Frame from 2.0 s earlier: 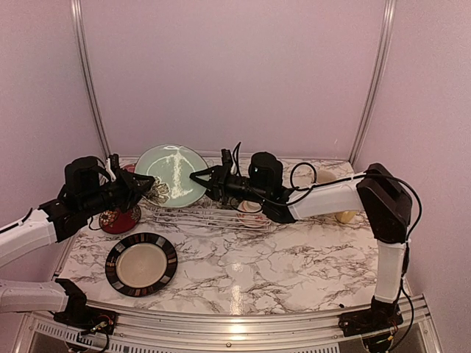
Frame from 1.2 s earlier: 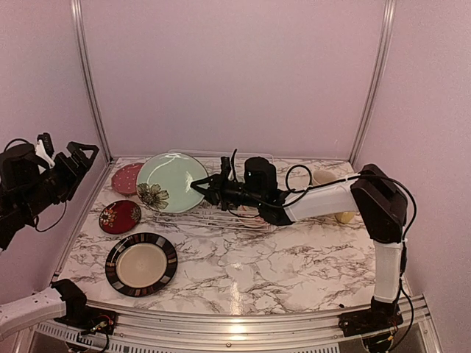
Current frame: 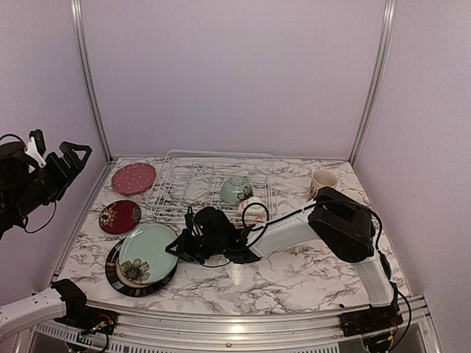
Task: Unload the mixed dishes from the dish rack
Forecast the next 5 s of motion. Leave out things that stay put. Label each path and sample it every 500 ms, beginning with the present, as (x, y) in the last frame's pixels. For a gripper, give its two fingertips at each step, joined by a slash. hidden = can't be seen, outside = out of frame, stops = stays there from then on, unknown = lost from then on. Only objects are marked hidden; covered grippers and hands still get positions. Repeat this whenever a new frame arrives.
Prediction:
green plate with flower: (149, 254) (143, 256) (142, 257) (145, 257) (142, 262) stops
robot's left gripper: (73, 171)/(90, 149) (75, 170)/(92, 147) (75, 170)/(91, 147) (77, 170)/(94, 148) (82, 168)/(99, 146) (94, 172)/(112, 151) (120, 178)/(136, 158) (151, 188)/(169, 170) (166, 189)/(187, 174) stops
robot's right gripper: (166, 250)/(168, 251) (159, 253)/(160, 254) (151, 249)/(163, 255) (145, 236)/(170, 242) (148, 219)/(174, 216) (173, 205)/(195, 198) (217, 175)/(241, 163) (240, 191)/(261, 176) (232, 188)/(252, 175) (228, 191)/(248, 180) (227, 188)/(243, 179)

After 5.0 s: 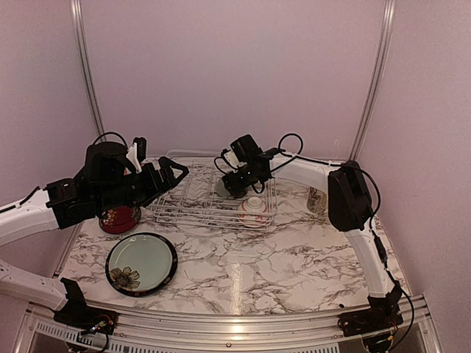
green bowl with flower: (231, 186) (228, 185) (228, 186) (228, 186) (229, 186) (230, 183) (232, 180) (235, 179) (238, 178) stops
robot's left gripper: (166, 186)/(187, 171) (164, 185)/(186, 169) (164, 184)/(186, 169) (164, 184)/(186, 169) (166, 186)/(189, 171) (188, 183)/(207, 165) (199, 169)/(215, 153) (213, 184)/(224, 170) (225, 183)/(231, 167) (230, 179)/(234, 166) (234, 165)/(234, 162)
robot's right gripper: (227, 188)/(243, 179) (226, 188)/(244, 179) (224, 177)/(240, 169) (221, 178)/(233, 171) (222, 177)/(233, 173) (226, 171)/(236, 170) (231, 168)/(241, 168) (234, 166)/(243, 168) (236, 165)/(245, 167) (239, 164)/(247, 166) (239, 162)/(246, 166)

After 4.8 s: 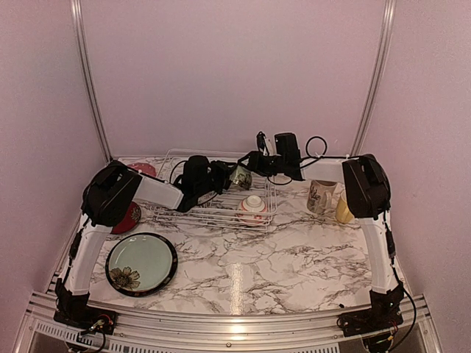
green bowl with flower: (240, 176) (236, 175) (236, 163) (220, 173) (198, 227) (203, 240) (209, 252) (214, 265) stops
robot's left gripper: (233, 173)/(235, 165) (234, 163)/(234, 161) (239, 144)/(239, 142) (234, 159)/(237, 158) (229, 234)/(233, 235) (234, 266)/(236, 269) (227, 276)/(230, 280) (218, 263)/(237, 285) (215, 227)/(247, 248) (168, 198)/(198, 195) (166, 195)/(191, 186)
robot's right gripper: (239, 163)/(246, 167) (238, 161)/(248, 165) (256, 110)/(271, 114) (277, 134)/(295, 135) (299, 125)/(324, 124) (300, 132)/(325, 130) (295, 139)/(319, 137) (281, 145)/(304, 143) (267, 168)/(291, 159) (241, 184)/(263, 169) (233, 197)/(258, 188)

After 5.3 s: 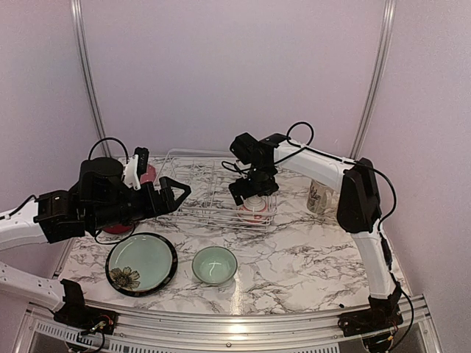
red and white patterned bowl: (254, 210) (255, 215) (254, 215) (254, 215) (253, 213) (244, 201) (245, 197) (248, 196) (252, 197) stops
robot's left gripper: (165, 198)/(189, 189) (165, 196)/(189, 187) (167, 199)/(192, 190) (171, 198)/(196, 190) (174, 197)/(199, 188) (171, 194)/(195, 184) (172, 194)/(196, 183) (174, 195)/(198, 184) stops
robot's right gripper: (238, 204)/(263, 195) (238, 208)/(258, 201) (232, 206)/(251, 198) (235, 195)/(250, 189) (238, 209)/(252, 204) (226, 196)/(239, 191) (234, 189)/(250, 179) (232, 195)/(251, 176) (237, 204)/(251, 184) (242, 209)/(253, 186) (245, 204)/(252, 186)

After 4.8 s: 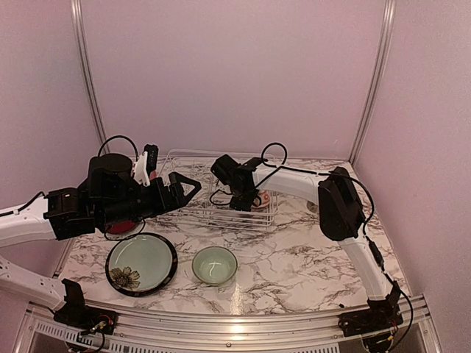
red and white patterned bowl: (255, 196) (255, 196) (254, 195) (252, 187) (251, 176) (243, 175) (238, 171) (234, 161) (231, 154) (230, 153) (231, 149)
robot's left gripper: (176, 196)/(199, 185) (177, 197)/(201, 187) (177, 194)/(200, 183) (175, 192)/(198, 181) (175, 192)/(198, 181) (179, 189)/(201, 176) (180, 178)/(193, 157) (185, 173)/(194, 150) (212, 172)/(219, 152) (214, 163)/(222, 144) (208, 169)/(218, 152)
robot's right gripper: (245, 207)/(254, 187) (244, 203)/(252, 186) (243, 201)/(251, 183) (238, 197)/(248, 181) (242, 169)/(258, 159) (238, 171)/(253, 171) (232, 160)/(244, 166) (238, 153)/(246, 162) (238, 143)/(241, 155) (240, 143)/(240, 156) (241, 138)/(241, 151)

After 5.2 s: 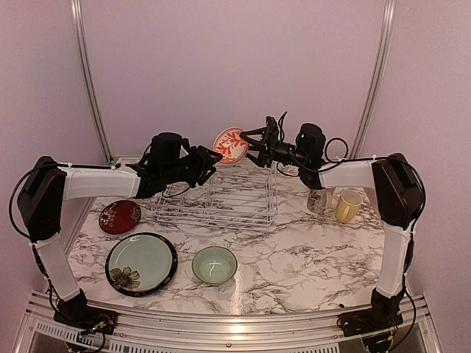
red and white patterned bowl: (231, 146) (231, 146) (225, 155) (216, 182) (215, 227) (211, 248) (215, 261) stops
robot's left gripper: (214, 169)/(220, 157) (221, 160)/(223, 157) (216, 167)/(216, 166) (201, 187)/(203, 186) (198, 231)/(199, 231) (194, 251)/(195, 251) (198, 262)/(199, 262) (194, 260)/(200, 260) (181, 247)/(200, 247) (152, 193)/(186, 188) (92, 139)/(118, 124)
robot's right gripper: (242, 135)/(241, 148) (241, 136)/(241, 148) (240, 136)/(247, 147) (271, 141)/(291, 143) (293, 147)/(317, 145) (298, 144)/(322, 142) (301, 145)/(326, 143) (303, 145)/(327, 142) (306, 146)/(332, 143) (326, 137)/(354, 137) (375, 136)/(403, 144)

